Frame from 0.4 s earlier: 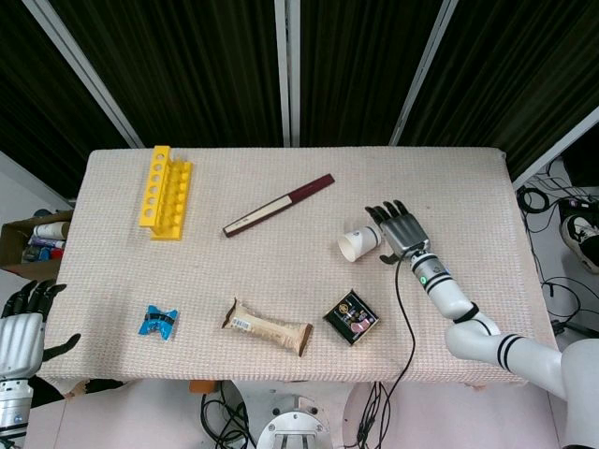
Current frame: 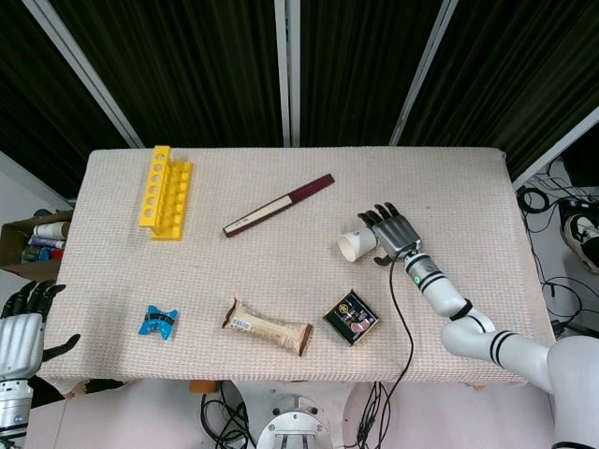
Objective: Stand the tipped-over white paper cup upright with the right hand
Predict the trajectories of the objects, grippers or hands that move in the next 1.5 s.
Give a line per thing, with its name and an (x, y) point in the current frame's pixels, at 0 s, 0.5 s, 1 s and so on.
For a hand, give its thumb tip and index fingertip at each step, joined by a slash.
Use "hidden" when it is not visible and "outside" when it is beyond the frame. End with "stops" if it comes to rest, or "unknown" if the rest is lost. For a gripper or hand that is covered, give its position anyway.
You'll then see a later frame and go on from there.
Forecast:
right hand: (375, 259)/(358, 215) (364, 250)/(351, 222) (375, 238)/(353, 215) (382, 237)/(359, 210)

